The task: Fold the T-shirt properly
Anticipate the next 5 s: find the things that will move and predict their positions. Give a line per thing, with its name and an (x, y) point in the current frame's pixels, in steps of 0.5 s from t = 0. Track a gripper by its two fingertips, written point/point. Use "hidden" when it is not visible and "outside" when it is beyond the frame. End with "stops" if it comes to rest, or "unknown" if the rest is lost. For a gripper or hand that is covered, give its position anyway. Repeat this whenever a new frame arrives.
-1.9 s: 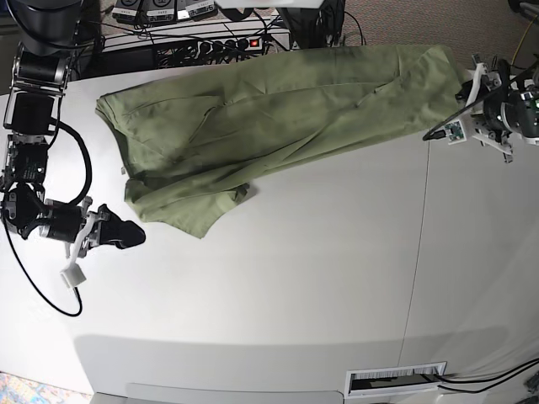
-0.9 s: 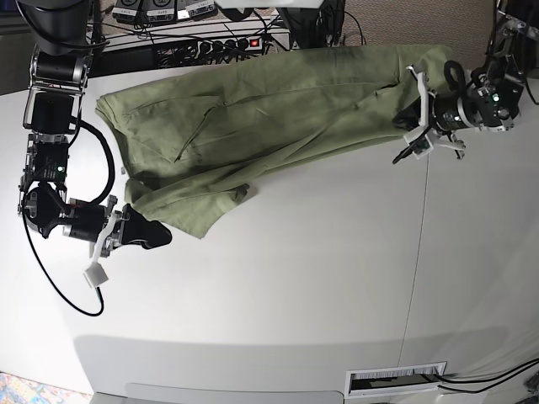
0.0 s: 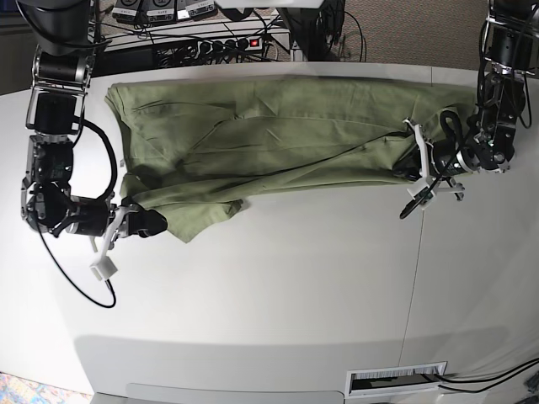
olive green T-shirt: (275, 139) (275, 139) (275, 139) (275, 139) (275, 139) (275, 139) (278, 138) (283, 137) stops
robot's right gripper: (164, 216)/(158, 219) (218, 247)/(210, 250) (190, 242)/(181, 246) (188, 225)/(181, 228) (196, 211)/(195, 211) (192, 232)/(191, 232) (167, 211)/(167, 211) (196, 171)/(195, 172) (206, 135)/(206, 135) (169, 126)/(169, 127) (157, 121)/(154, 124)

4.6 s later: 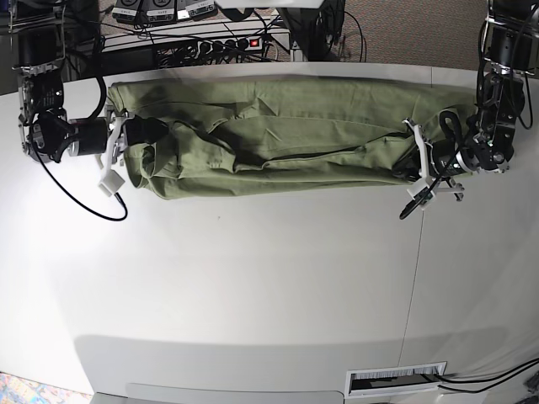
robot's left gripper: (395, 177)/(395, 176) (395, 177)/(395, 176) (395, 177)/(395, 177) (424, 199)/(411, 186) (491, 175)/(476, 170) (490, 149)/(476, 145) (469, 136)/(459, 135) (462, 163)/(461, 163) (476, 155)/(465, 152) (470, 144)/(460, 143) (446, 138)/(445, 138)
robot's right gripper: (163, 123)/(163, 123) (159, 120)/(153, 125) (201, 138)/(196, 148) stops

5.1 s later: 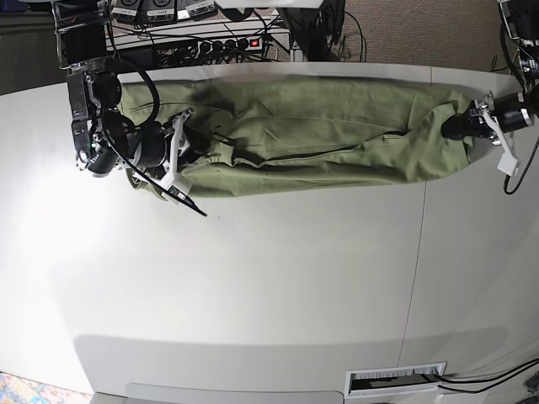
olive green T-shirt: (288, 136) (273, 139) (250, 139) (244, 139) (239, 139) (239, 139) (238, 139) (230, 138) (219, 136) stops
robot's left gripper: (444, 138)/(443, 137) (407, 154)/(405, 153) (354, 150)/(352, 148) (294, 146)/(293, 145) (297, 155)/(283, 143) (310, 138)/(309, 137) (329, 148)/(328, 147) (312, 139)/(311, 138) (306, 135)/(305, 134) stops
robot's right gripper: (200, 137)/(192, 146) (202, 141)/(193, 151) (201, 143)/(193, 152) (201, 143)/(193, 152) (201, 143)/(193, 152) (202, 145)/(194, 154) (180, 158)/(171, 166) (127, 138)/(115, 146) (113, 141)/(101, 147) (115, 142)/(104, 145) (120, 140)/(110, 142)

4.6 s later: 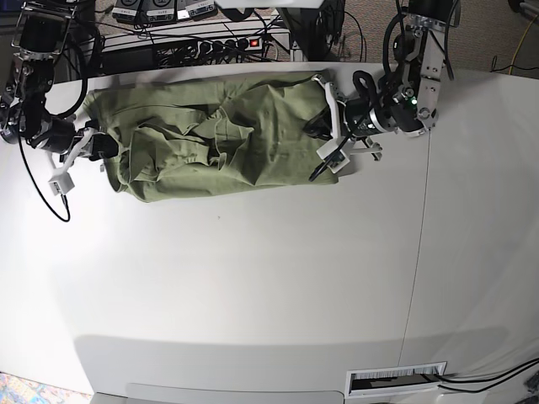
olive green T-shirt: (219, 136) (220, 136) (222, 136) (225, 136) (227, 137) (240, 146) (253, 148) (266, 145) (278, 142) (284, 143) (292, 143)
robot's left gripper: (309, 134)/(308, 133) (309, 134)/(308, 133) (309, 134)/(308, 133) (307, 134)/(306, 133) (307, 135)/(306, 134) (301, 134)/(300, 133) (282, 128)/(281, 127) (294, 130)/(293, 129) (301, 132)/(300, 131) (301, 132)/(301, 131) (327, 147)/(327, 146)
robot's right gripper: (116, 143)/(105, 146) (120, 140)/(109, 142) (149, 142)/(134, 146) (158, 136)/(145, 140) (147, 135)/(145, 136) (182, 170)/(181, 171) (244, 169)/(243, 170) (298, 134)/(297, 135) (290, 135)/(289, 136) (309, 139)/(304, 148) (282, 176)/(277, 184)

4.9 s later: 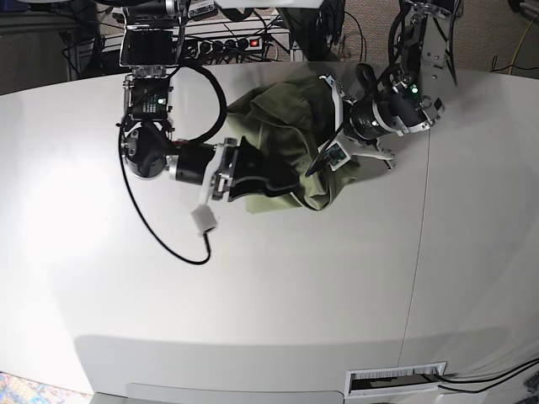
olive green T-shirt: (292, 143) (292, 143) (292, 143) (292, 143) (295, 142) (306, 139) (308, 137) (308, 137) (312, 135) (322, 130) (332, 125)
robot's left gripper: (322, 143)/(321, 142) (370, 139)/(369, 138) (330, 113)/(305, 95) (290, 116)/(266, 94) (298, 122)/(275, 102) (298, 111)/(277, 89) (308, 111)/(289, 89) (303, 92)/(301, 90) (328, 119)/(326, 117) (378, 115)/(376, 113) (405, 123)/(388, 111)
robot's right gripper: (291, 168)/(287, 177) (267, 192)/(262, 200) (248, 198)/(239, 205) (239, 193)/(229, 200) (243, 140)/(235, 150) (266, 115)/(259, 126) (263, 120)/(256, 130) (262, 120)/(256, 131) (255, 127)/(248, 138) (255, 128)/(248, 138) (263, 133)/(257, 143)

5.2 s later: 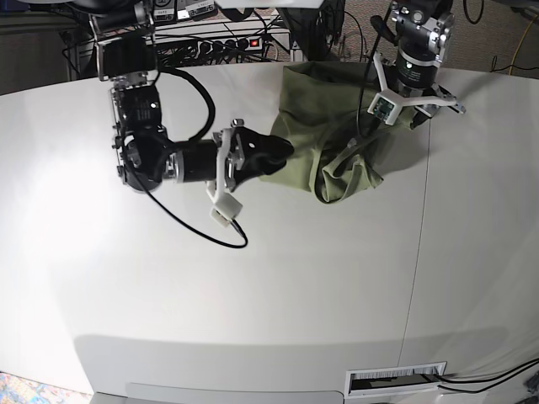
olive green T-shirt: (334, 125) (334, 125) (334, 125) (334, 125) (335, 125) (335, 125) (336, 125) (336, 127) (340, 137) (378, 156) (419, 166)
robot's left gripper: (411, 130)/(393, 119) (423, 125)/(405, 114) (417, 122)/(399, 111) (415, 116)/(397, 106) (413, 115)/(395, 105) (412, 107)/(394, 96) (380, 117)/(375, 115) (329, 82)/(327, 81) (338, 104)/(337, 103) (416, 136)/(415, 135) (456, 163)/(454, 162)
robot's right gripper: (283, 141)/(277, 152) (307, 163)/(304, 168) (329, 180)/(326, 186) (353, 172)/(351, 178) (361, 163)/(361, 164) (329, 202)/(329, 202) (308, 210)/(308, 210) (270, 202)/(270, 203) (260, 182)/(260, 183) (273, 155)/(273, 155) (287, 169)/(287, 169)

